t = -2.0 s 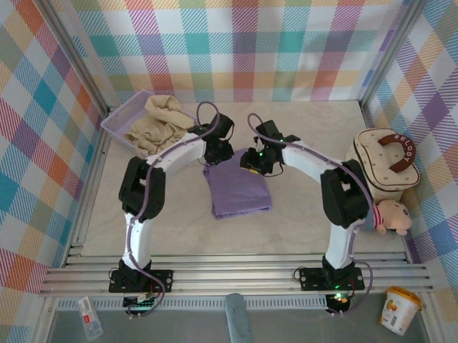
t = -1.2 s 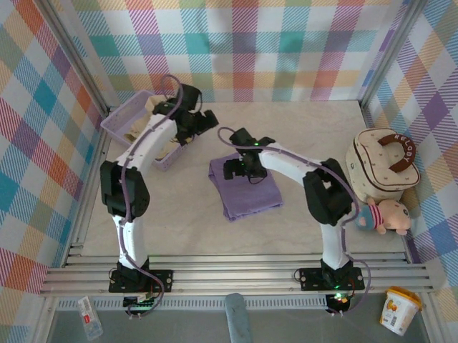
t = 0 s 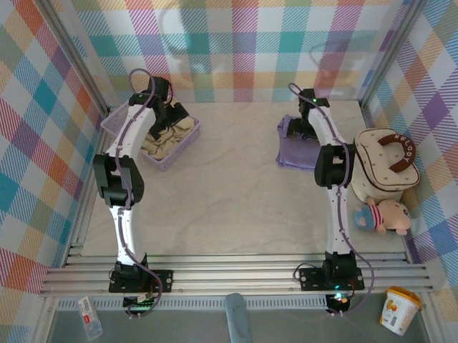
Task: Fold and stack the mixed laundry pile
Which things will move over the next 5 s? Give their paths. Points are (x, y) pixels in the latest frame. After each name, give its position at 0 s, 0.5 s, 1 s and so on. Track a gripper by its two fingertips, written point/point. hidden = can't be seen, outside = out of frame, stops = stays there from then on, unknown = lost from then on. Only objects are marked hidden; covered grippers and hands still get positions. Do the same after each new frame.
folded purple cloth: (303, 144) (314, 144) stops
beige shorts: (161, 127) (162, 128) (164, 118) (169, 104) (247, 154) (250, 163) (250, 165) (251, 162) (250, 123) (242, 130) (237, 164)
robot's left gripper: (162, 133)/(181, 118) (145, 143)/(163, 129) (148, 137)/(149, 137) (162, 63)/(163, 62) (228, 121)/(247, 113) (224, 165)/(247, 158) (232, 177)/(246, 174) (232, 169)/(233, 169) (201, 85)/(201, 85) (166, 57)/(166, 57) (209, 103)/(228, 97)
robot's right gripper: (295, 136)/(317, 139) (304, 123)/(328, 128) (292, 126)/(313, 136) (291, 131)/(311, 143) (293, 139)/(313, 151) (272, 160)/(290, 167) (259, 168)/(274, 173) (269, 161)/(269, 161) (289, 87)/(290, 87) (306, 95)/(307, 96) (286, 135)/(299, 147)

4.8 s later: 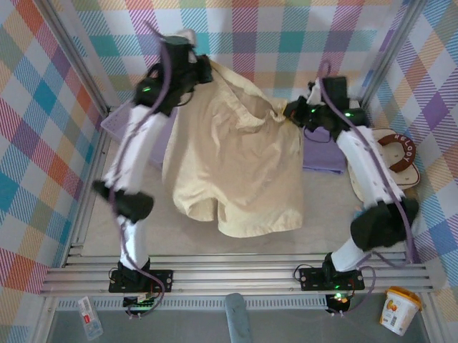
beige shorts: (235, 156) (240, 172) stops
robot's left gripper: (203, 63)/(205, 62) (200, 139)/(222, 131) (206, 178)/(228, 170) (213, 162)/(234, 156) (198, 169)/(222, 163) (203, 187)/(223, 178) (205, 176)/(225, 168) (214, 146)/(235, 140) (190, 177)/(213, 174) (198, 224)/(213, 229) (198, 231)/(212, 237)
robot's right gripper: (285, 112)/(285, 113) (288, 141)/(300, 151) (275, 184)/(287, 187) (251, 216)/(261, 216) (276, 165)/(288, 166) (276, 143)/(290, 142) (287, 145)/(288, 145) (292, 191)/(292, 191) (281, 186)/(282, 186) (283, 194)/(284, 195) (287, 197)/(288, 197)

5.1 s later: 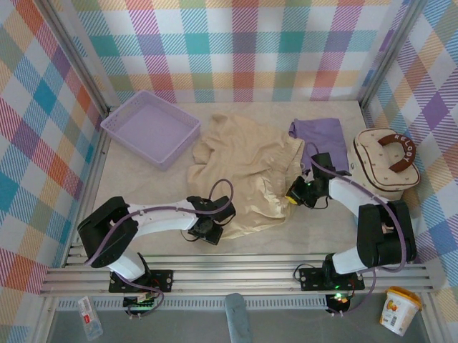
beige shorts: (242, 174) (242, 173) (246, 127) (247, 120) (254, 167) (243, 113) (235, 90) (236, 169) stops
robot's left gripper: (200, 232)/(213, 237) (208, 221)/(208, 221) (207, 96)/(207, 96) (203, 99)/(203, 99) (208, 195)/(208, 195) (222, 106)/(222, 106) (183, 55)/(183, 55) (188, 208)/(210, 206) (205, 174)/(225, 171) (209, 184)/(227, 181) (206, 181)/(225, 182)
robot's right gripper: (287, 197)/(288, 198) (288, 197)/(288, 198) (290, 97)/(291, 98) (301, 104)/(301, 104) (297, 192)/(297, 192) (289, 97)/(289, 98) (300, 69)/(301, 70) (297, 188)/(306, 198) (283, 166)/(291, 172) (276, 147)/(282, 151) (288, 131)/(289, 132)

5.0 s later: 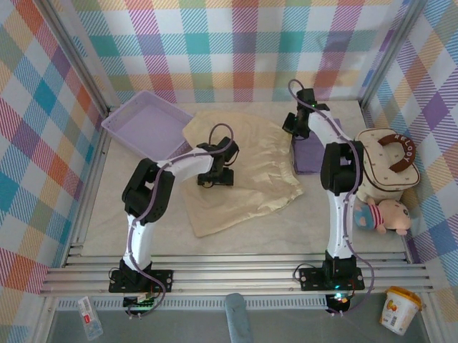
beige shorts: (238, 171) (239, 170) (239, 170) (239, 170) (243, 179) (243, 173) (243, 158) (243, 152) (243, 152) (235, 169) (243, 170)
robot's left gripper: (206, 182)/(225, 182) (200, 172)/(224, 170) (192, 216)/(213, 210) (195, 231)/(210, 231) (202, 233)/(202, 233) (201, 197)/(201, 197) (201, 114)/(212, 111) (181, 140)/(201, 133) (224, 156)/(225, 156) (209, 175)/(212, 174) (222, 158)/(237, 154)
robot's right gripper: (288, 131)/(289, 132) (290, 169)/(306, 176) (289, 187)/(303, 196) (293, 190)/(297, 192) (302, 208)/(303, 209) (302, 204)/(303, 205) (294, 124)/(303, 134) (286, 126)/(301, 141) (273, 155)/(285, 159) (256, 188)/(267, 187) (263, 198)/(276, 199)

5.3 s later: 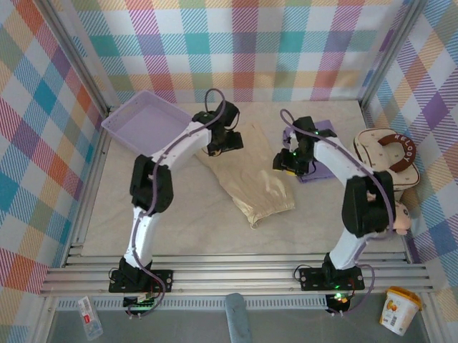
beige shorts: (247, 171) (248, 179) (252, 180) (249, 179) (247, 178) (244, 179) (240, 185) (241, 184) (243, 182) (236, 179) (228, 178)
robot's left gripper: (218, 151)/(236, 147) (209, 173)/(226, 169) (222, 144)/(240, 141) (222, 202)/(228, 202) (209, 211)/(216, 211) (188, 165)/(212, 164) (181, 194)/(203, 184) (183, 192)/(200, 183) (196, 185)/(197, 185) (188, 165)/(190, 165) (187, 156)/(189, 156)
robot's right gripper: (275, 169)/(286, 172) (271, 191)/(281, 194) (277, 171)/(289, 177) (254, 147)/(261, 152) (259, 148)/(265, 155) (260, 176)/(268, 183) (256, 166)/(264, 170) (241, 181)/(247, 184) (241, 180)/(243, 180) (228, 180)/(229, 180) (250, 169)/(253, 170)

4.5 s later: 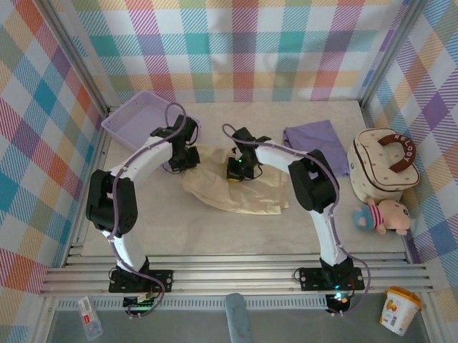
beige shorts: (236, 179) (228, 178) (235, 181) (240, 182) (240, 182) (242, 182) (245, 185) (250, 193) (250, 194) (251, 195) (253, 199)
robot's left gripper: (188, 166)/(190, 165) (187, 156)/(188, 156) (216, 153)/(218, 153) (230, 154)/(257, 159) (208, 169)/(223, 167) (216, 198)/(216, 198) (208, 192)/(208, 192) (207, 190)/(207, 190) (213, 174)/(216, 173) (232, 197)/(232, 197) (215, 176)/(230, 172)
robot's right gripper: (229, 180)/(229, 180) (249, 169)/(251, 170) (263, 185)/(266, 186) (267, 185)/(271, 187) (260, 164)/(270, 169) (244, 167)/(253, 172) (260, 171)/(261, 171) (266, 199)/(267, 199) (261, 172)/(268, 175) (265, 196)/(268, 198) (260, 179)/(275, 186)

